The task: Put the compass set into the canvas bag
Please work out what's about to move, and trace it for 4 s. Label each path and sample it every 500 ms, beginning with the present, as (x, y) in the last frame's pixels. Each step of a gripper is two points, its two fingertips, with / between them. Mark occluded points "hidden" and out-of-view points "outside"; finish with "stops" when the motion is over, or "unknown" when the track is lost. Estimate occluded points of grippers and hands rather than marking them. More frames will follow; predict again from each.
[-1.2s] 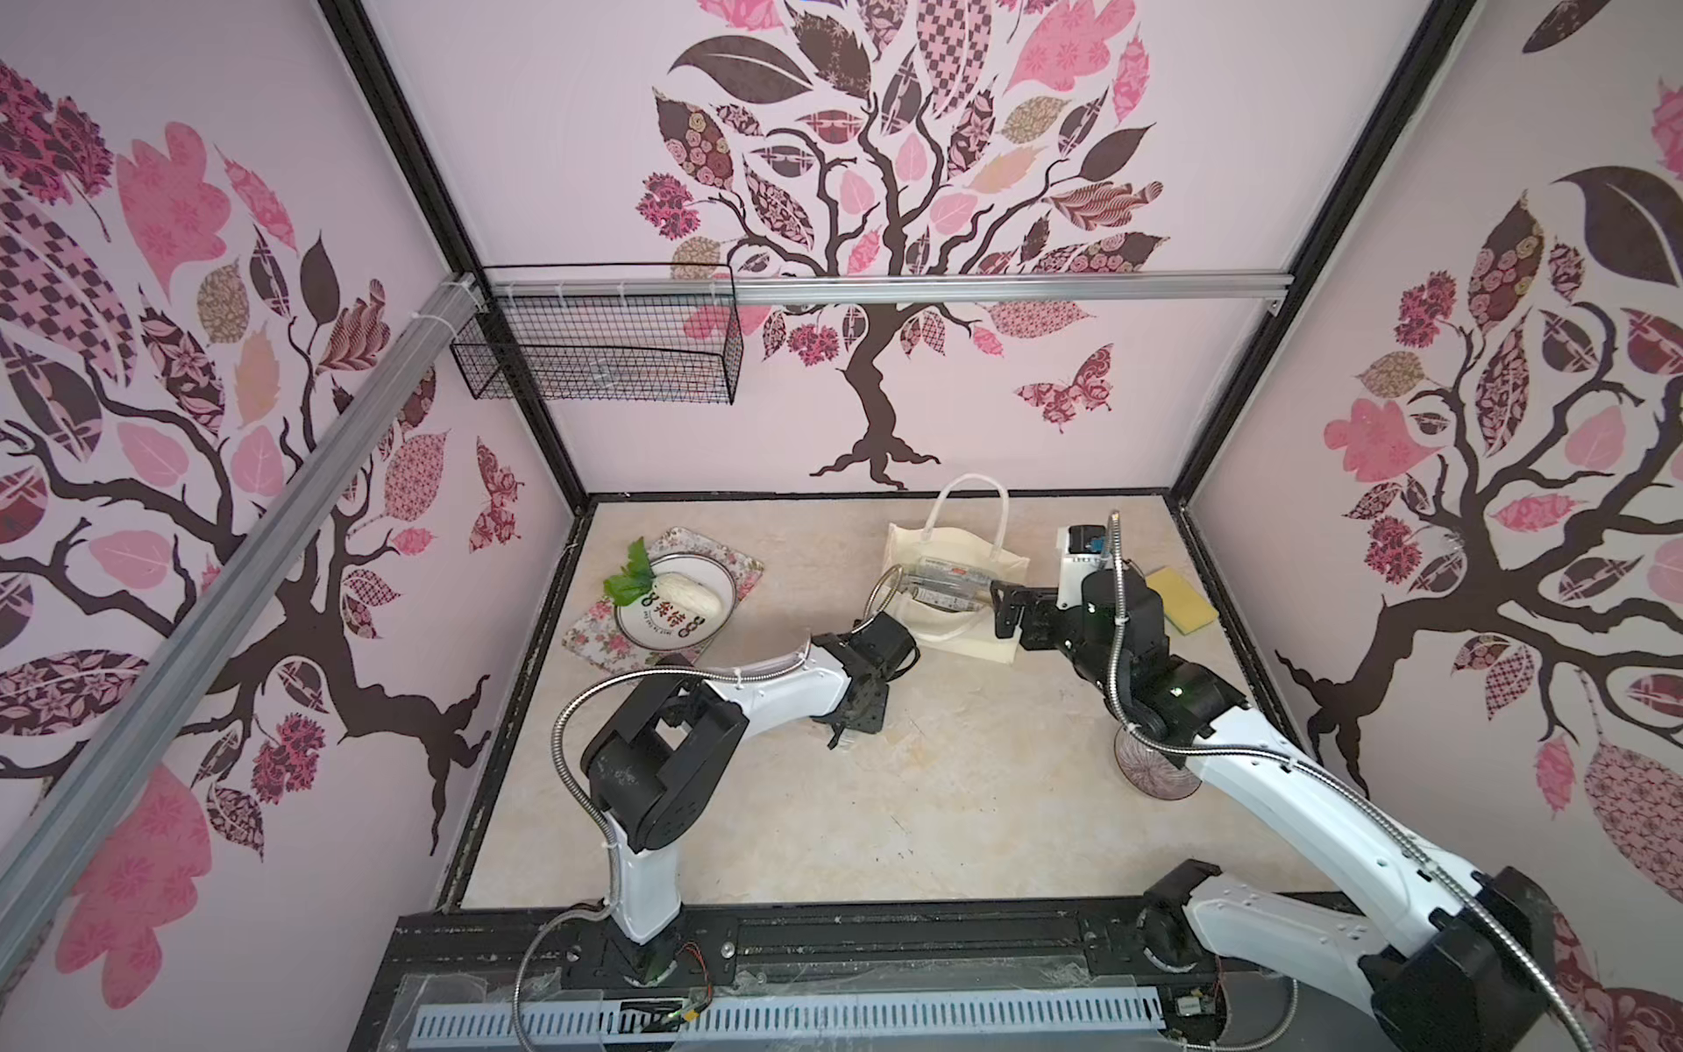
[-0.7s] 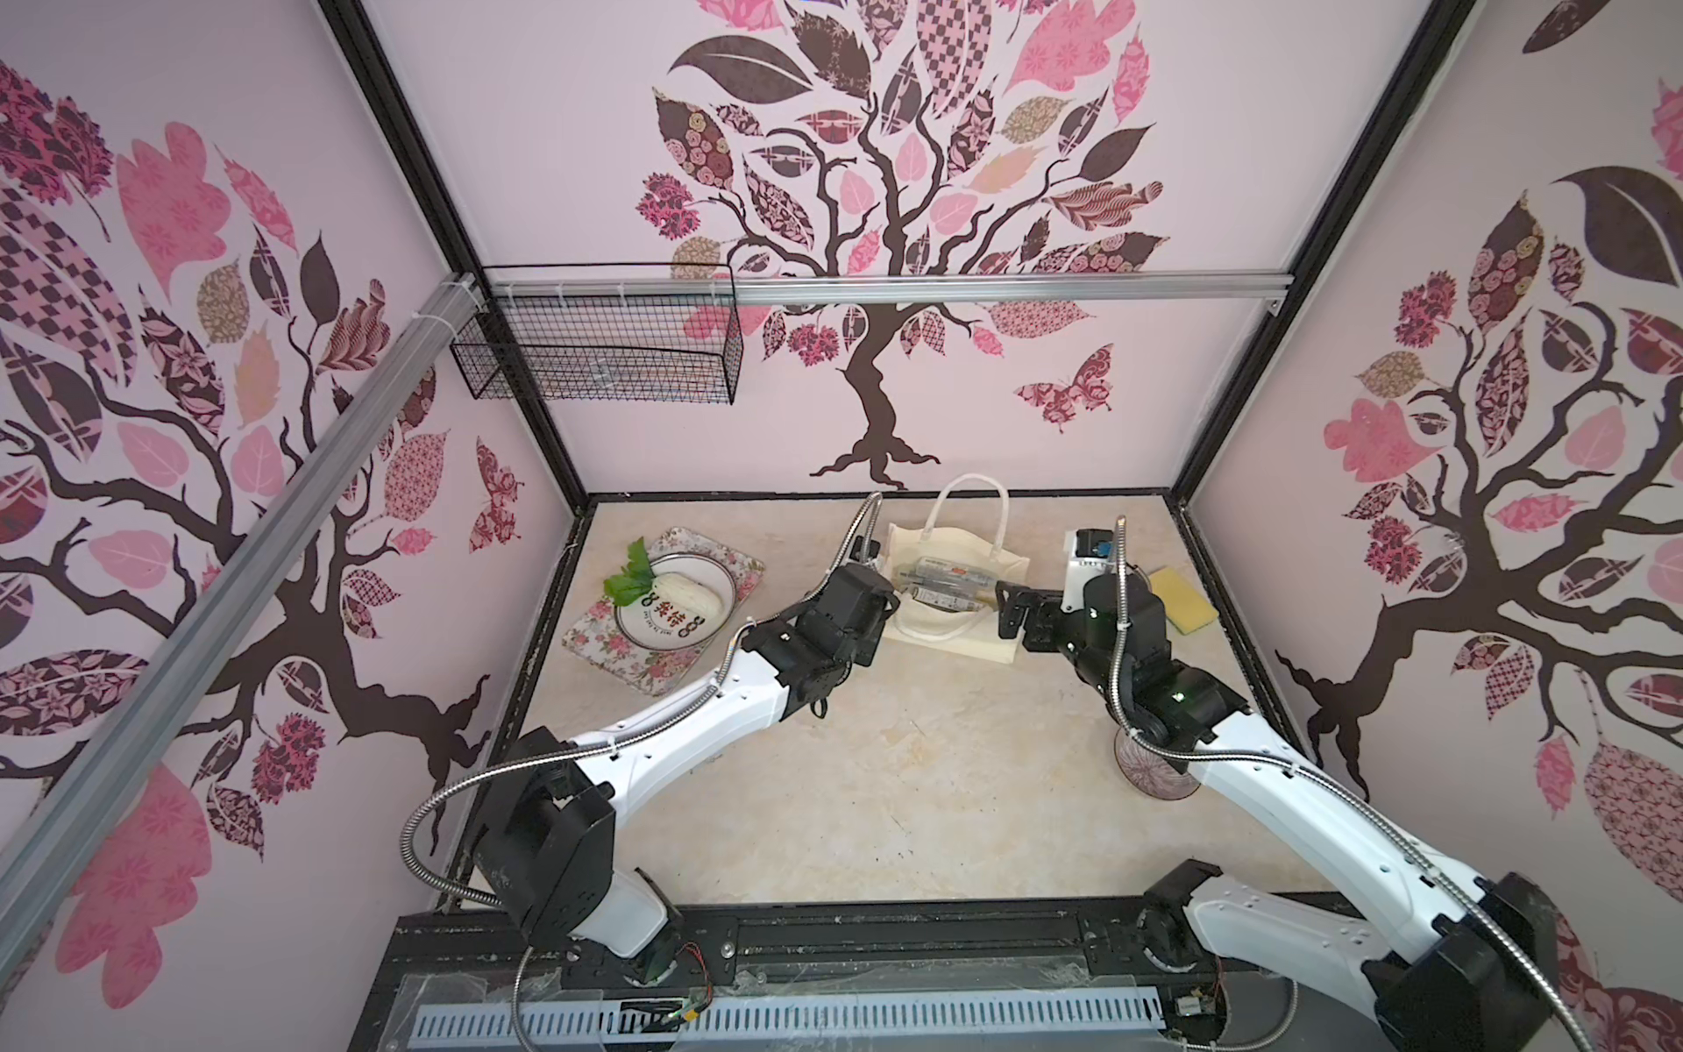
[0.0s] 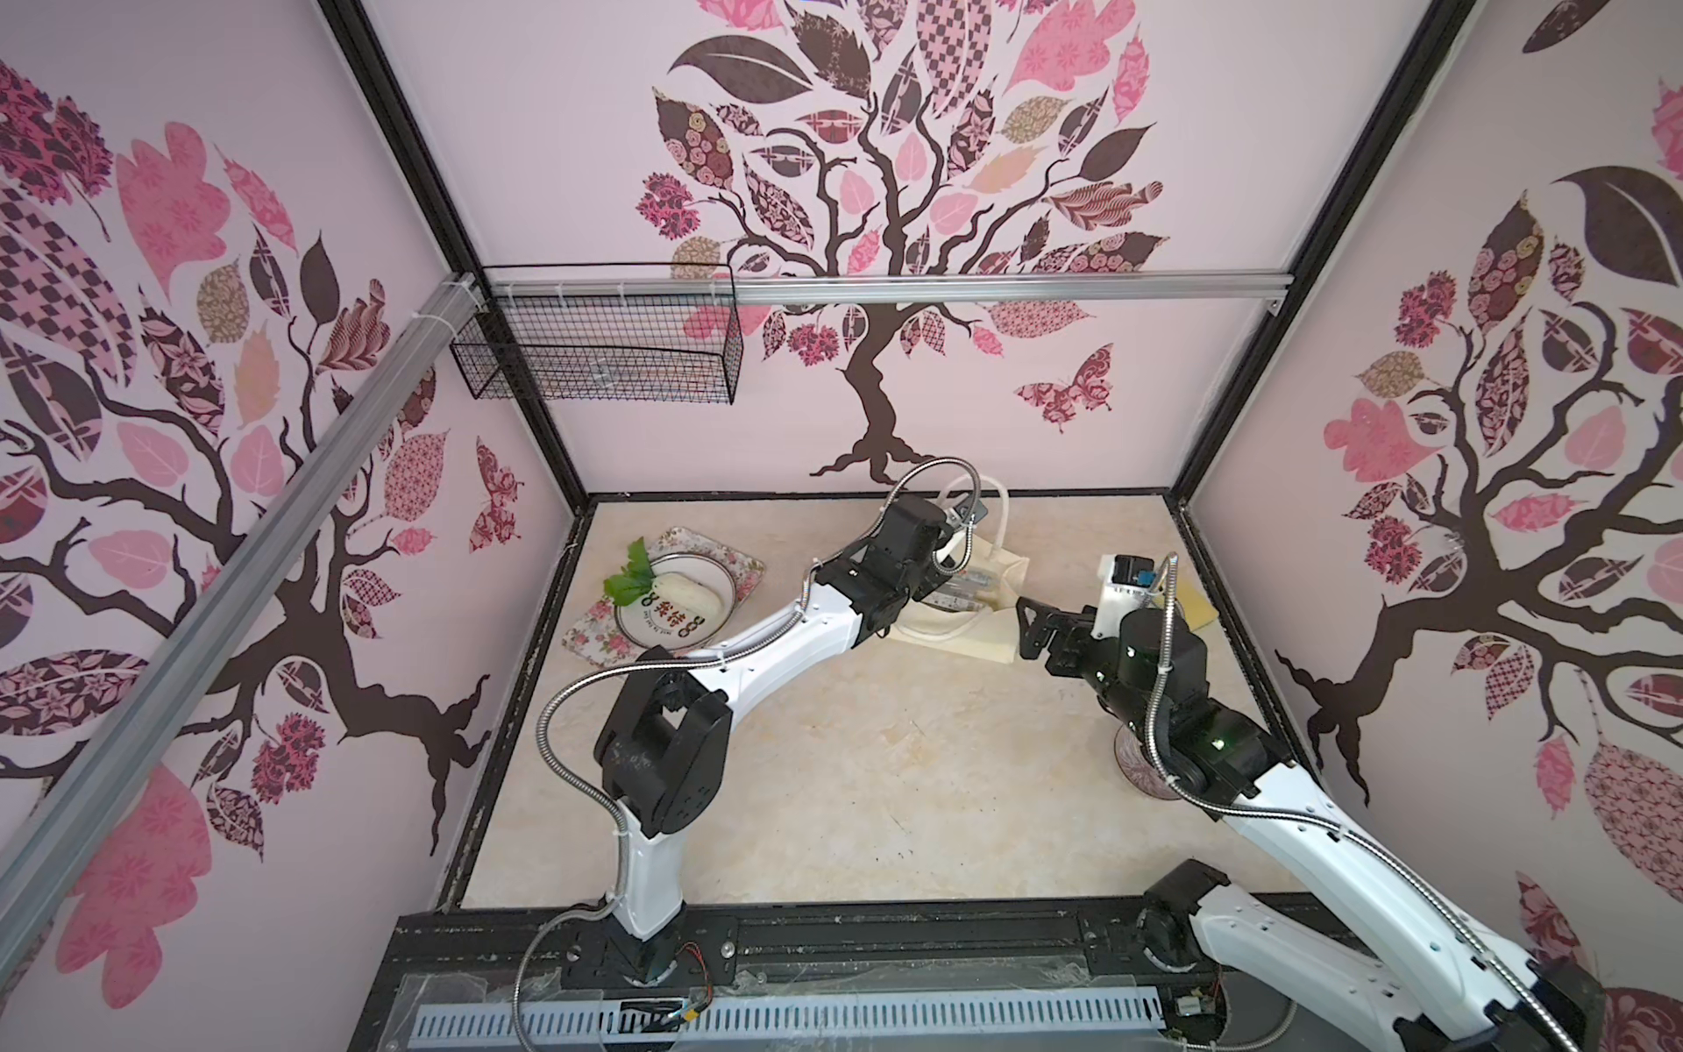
left gripper: (944, 565)/(963, 581) (955, 573)/(973, 589) (959, 578)/(978, 594) (948, 571)/(968, 585) (890, 529)/(919, 520) (666, 568)/(768, 574) (593, 647)/(694, 623) (607, 648)/(699, 628) (615, 647)/(704, 629)
right gripper: (1020, 602)/(1020, 652) (1020, 608)/(1023, 660) (1020, 608)/(1023, 663) (1013, 608)/(1016, 660) (1030, 600)/(1022, 645) (1070, 609)/(1057, 647) (1075, 610)/(1067, 645) (1074, 622)/(1064, 663) (1071, 626)/(1062, 668)

